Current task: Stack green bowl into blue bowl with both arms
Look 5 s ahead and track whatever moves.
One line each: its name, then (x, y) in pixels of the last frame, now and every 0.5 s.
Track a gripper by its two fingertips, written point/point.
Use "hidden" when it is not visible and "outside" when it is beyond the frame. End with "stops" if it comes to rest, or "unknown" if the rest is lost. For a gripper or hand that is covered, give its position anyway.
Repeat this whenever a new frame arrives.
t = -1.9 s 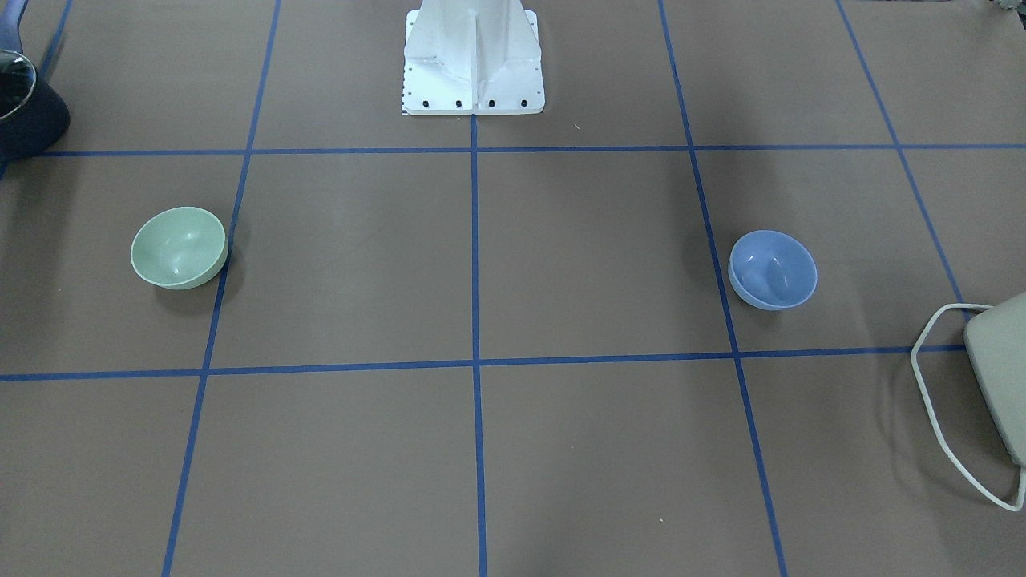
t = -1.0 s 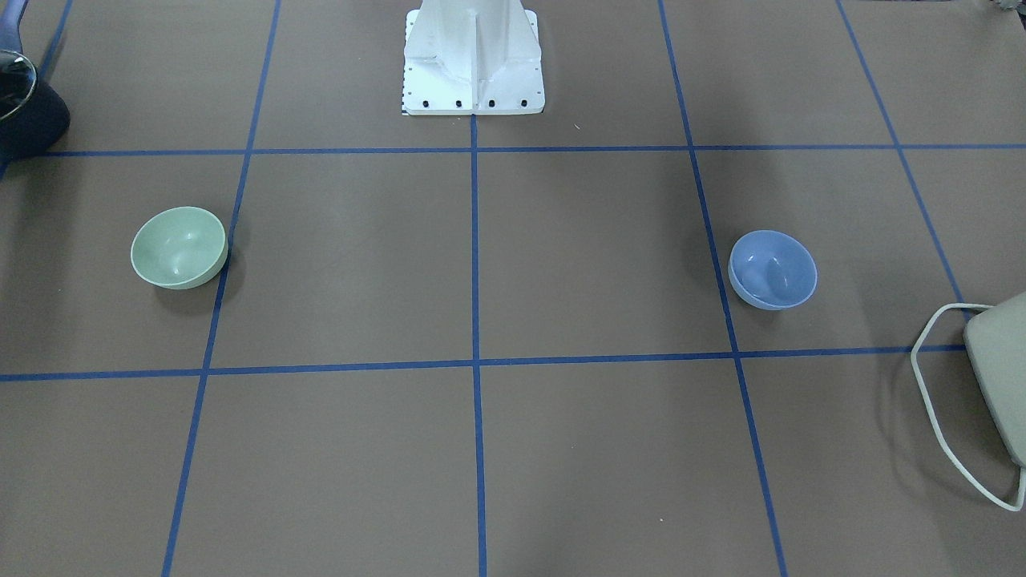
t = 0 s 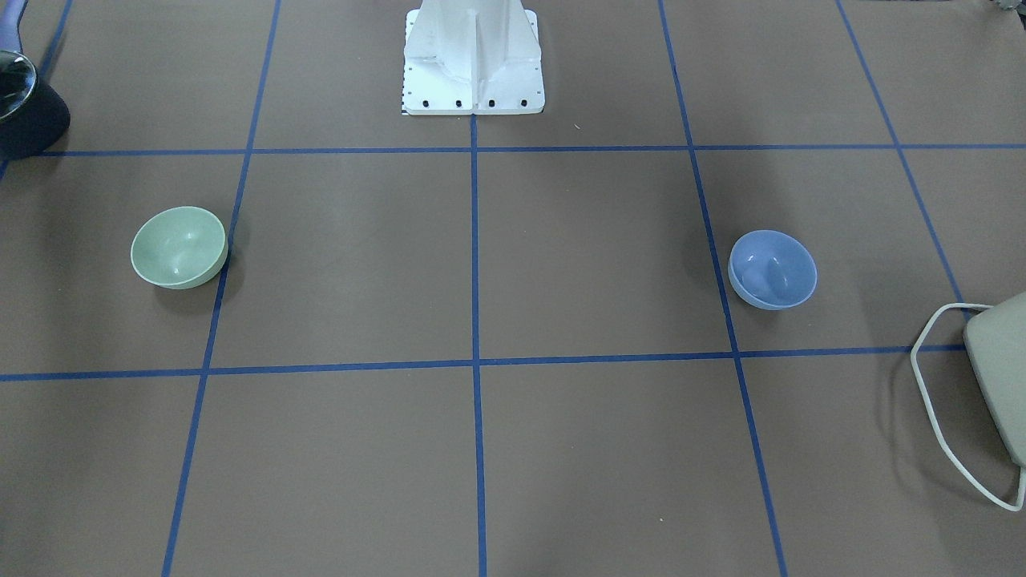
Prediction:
blue bowl: (773, 271) (773, 271) (773, 271) (773, 271) (763, 269) (669, 258) (549, 249) (514, 255) (479, 262) stops
robot's left gripper: outside (969, 279)/(905, 253) (870, 294)/(815, 281) (831, 296)/(800, 288) (803, 287)/(800, 286) (728, 271)/(726, 270) (569, 262)/(567, 262) (516, 273)/(513, 273) (515, 274)/(512, 273) (538, 268)/(493, 259) (647, 244)/(585, 228)
robot's right gripper: outside (76, 296)/outside (84, 297)/(3, 322) (84, 296)/(4, 322) (85, 297)/(4, 322) (85, 297)/(5, 322) (85, 299)/(4, 324) (84, 300)/(4, 325) (84, 300)/(4, 325) (84, 299)/(3, 324) (78, 274)/(1, 297)

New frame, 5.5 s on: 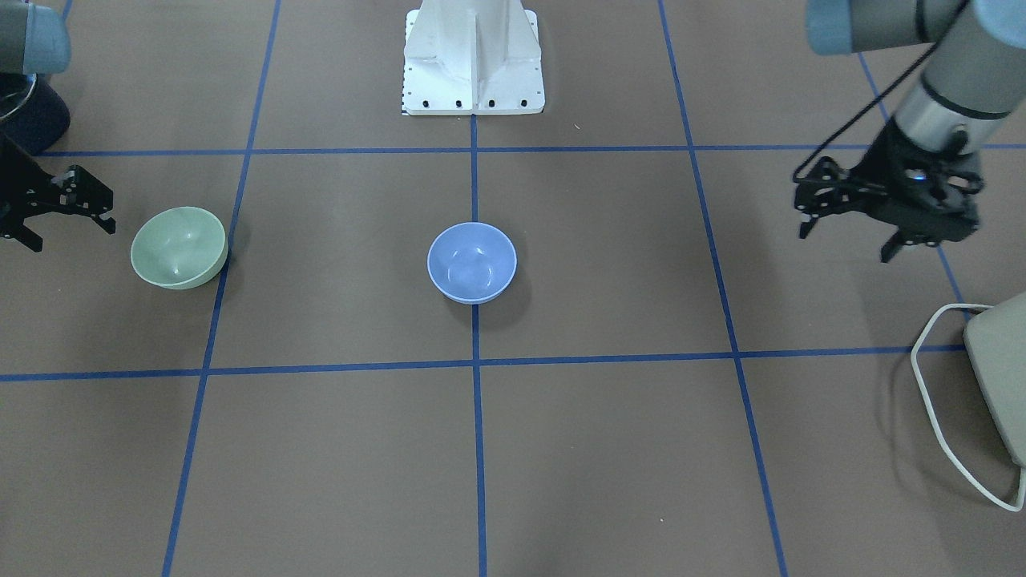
green bowl: (180, 248) (180, 248) (180, 248) (180, 248) (180, 248) (212, 254) (264, 263) (327, 267) (446, 244) (477, 245) (476, 250)
robot's left gripper: (876, 257)/(801, 235) outside outside outside outside outside outside outside outside stops
robot's right gripper: (110, 231)/(41, 248) (136, 230)/(76, 246) (156, 239)/(98, 255) (162, 244)/(105, 261) (160, 253)/(123, 265) (142, 261)/(140, 261) (162, 276)/(159, 277) (292, 277)/(290, 278) (410, 246)/(408, 246) (440, 245)/(438, 246) (430, 253)/(428, 253)

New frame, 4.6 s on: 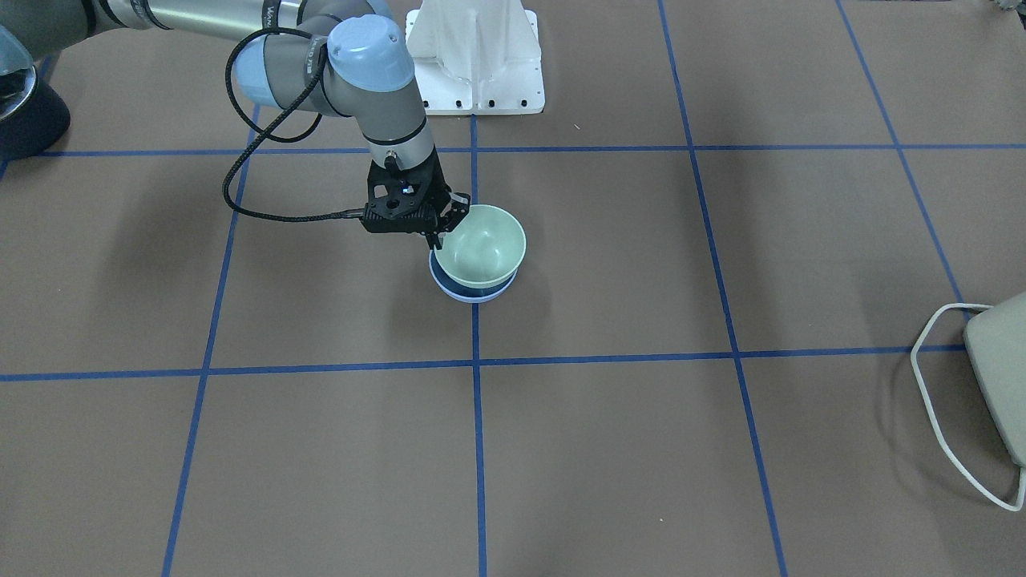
robot's right gripper: (437, 248)/(435, 248) (429, 254)/(427, 254) (432, 255)/(429, 255) (427, 276)/(380, 277) (280, 314)/(211, 321) (44, 330)/outside outside outside outside stops

